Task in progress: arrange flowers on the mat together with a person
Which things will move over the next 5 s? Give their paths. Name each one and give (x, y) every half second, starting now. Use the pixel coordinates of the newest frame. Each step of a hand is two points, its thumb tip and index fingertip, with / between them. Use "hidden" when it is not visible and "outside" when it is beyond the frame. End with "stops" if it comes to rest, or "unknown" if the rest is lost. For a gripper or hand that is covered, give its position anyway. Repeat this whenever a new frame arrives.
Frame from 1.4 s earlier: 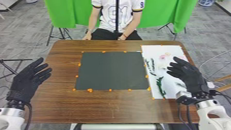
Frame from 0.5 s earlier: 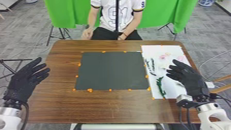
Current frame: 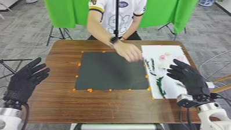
curved green leafy stem: (161, 87) (134, 84) (107, 81) (90, 79) stops
right robot hand: (182, 72)/(174, 60) (180, 71)/(173, 60) (179, 71)/(171, 60) (178, 71)/(171, 60) (178, 70)/(172, 59) (178, 69)/(173, 59) (182, 72)/(182, 63) (193, 82)/(204, 74) (193, 89)/(209, 81) (189, 92)/(203, 83) (187, 91)/(196, 85)
human hand on the left: (138, 58)/(142, 59) (119, 64)/(122, 66) (100, 70)/(102, 73) (89, 69)/(89, 72) (89, 57)/(88, 60) (89, 46)/(86, 48) (89, 39)/(85, 41) stops

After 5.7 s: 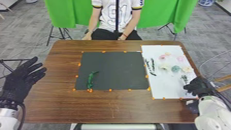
three-branched olive sprig: (188, 84) (156, 66) (117, 78) (112, 78) (107, 79) stops
left robot hand: (32, 76)/(36, 58) (31, 77)/(36, 59) (33, 78)/(38, 60) (34, 78)/(40, 59) (36, 77)/(41, 59) (36, 78)/(41, 59) (35, 78)/(41, 60) stops
right robot hand: (184, 87)/(189, 85) (156, 69)/(161, 67) (118, 81)/(120, 74) (112, 82)/(115, 75) (107, 83)/(109, 76) (106, 82)/(109, 74) (107, 81)/(110, 72) (107, 81)/(110, 71) (108, 81)/(110, 72) (120, 77)/(122, 67) (146, 68)/(147, 58)

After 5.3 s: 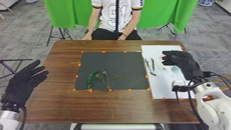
dark forked stem: (151, 67) (151, 67) (151, 67) (143, 70) (137, 73) (132, 77) (129, 79) stops
right robot hand: (162, 63)/(163, 53) (180, 69)/(173, 60) (181, 71)/(174, 62) (178, 71)/(170, 62) (175, 71)/(168, 62) (174, 70)/(167, 61) (174, 70)/(166, 61) (174, 69)/(167, 61) (169, 69)/(164, 60) (163, 69)/(162, 57) (160, 69)/(162, 57)
human hand on the left: (91, 39)/(86, 41) (99, 30)/(96, 34) (148, 61)/(152, 61) (142, 65)/(146, 65) (136, 69)/(139, 70) (130, 74)/(133, 76) (119, 58)/(122, 61) (101, 39)/(101, 42) (90, 39)/(86, 41) stops

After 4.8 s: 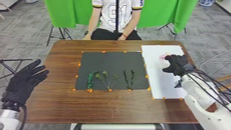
white flower: (165, 68) (156, 64) (147, 61) (139, 57) (98, 60) (82, 73) (81, 75) (79, 75) (82, 77) (84, 77) (85, 77)
left robot hand: (35, 78)/(40, 60) (32, 77)/(37, 59) (29, 76)/(35, 59) (26, 75)/(32, 58) (32, 77)/(38, 59) (34, 76)/(40, 59) (34, 75)/(41, 57) (35, 74)/(41, 57) (35, 74)/(41, 57) (35, 75)/(41, 57) (35, 76)/(41, 59)
right robot hand: (163, 70)/(165, 58) (156, 67)/(157, 56) (149, 64)/(149, 55) (141, 60)/(140, 54) (102, 62)/(98, 54) (83, 72)/(79, 66) (83, 74)/(78, 69) (82, 74)/(76, 70) (81, 75)/(75, 68) (92, 67)/(86, 59) (123, 51)/(121, 42)

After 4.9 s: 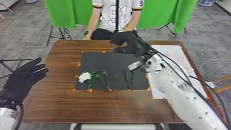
blue flower: (176, 69) (176, 69) hidden hidden hidden (129, 55) (94, 65) stops
left robot hand: (34, 76)/(40, 59) (37, 77)/(43, 59) (39, 78)/(45, 60) (42, 78)/(48, 61) (43, 79)/(49, 61) (37, 79)/(42, 62) stops
right robot hand: (113, 51)/(110, 42) (166, 55)/(164, 46) (171, 62)/(167, 53) (176, 69)/(170, 60) (179, 74)/(172, 66) (177, 73)/(170, 65) (174, 73)/(167, 65) (174, 71)/(167, 64) (175, 69)/(169, 61) (181, 67)/(182, 58) (185, 73)/(188, 63)
human hand on the left: (90, 39)/(86, 41) (90, 39)/(86, 41) (120, 50)/(119, 50) (149, 60)/(152, 59) (165, 66)/(170, 64) (127, 54)/(131, 52) (96, 59)/(93, 63) (95, 52)/(89, 55) (93, 39)/(89, 41) (91, 39)/(87, 41) (90, 39)/(86, 41)

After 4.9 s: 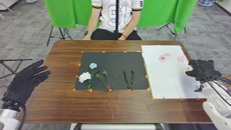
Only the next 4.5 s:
cream flower: (187, 69) (184, 68) (147, 64) (114, 65) (99, 71) (95, 72) (98, 70) (100, 71) stops
left robot hand: (36, 78)/(42, 61) (36, 79)/(42, 61) (37, 80)/(43, 62) (39, 80)/(45, 62) (40, 79)/(46, 62) (41, 79)/(47, 62) (41, 79)/(47, 61) (41, 79)/(47, 61) (39, 79)/(45, 62) (36, 79)/(42, 62)
right robot hand: (186, 73)/(189, 63) (182, 71)/(184, 63) (147, 65)/(146, 58) (116, 65)/(113, 59) (101, 71)/(96, 65) (96, 71)/(90, 65) (99, 71)/(93, 63) (99, 68)/(95, 59) (112, 57)/(109, 49) (161, 42)/(158, 33)

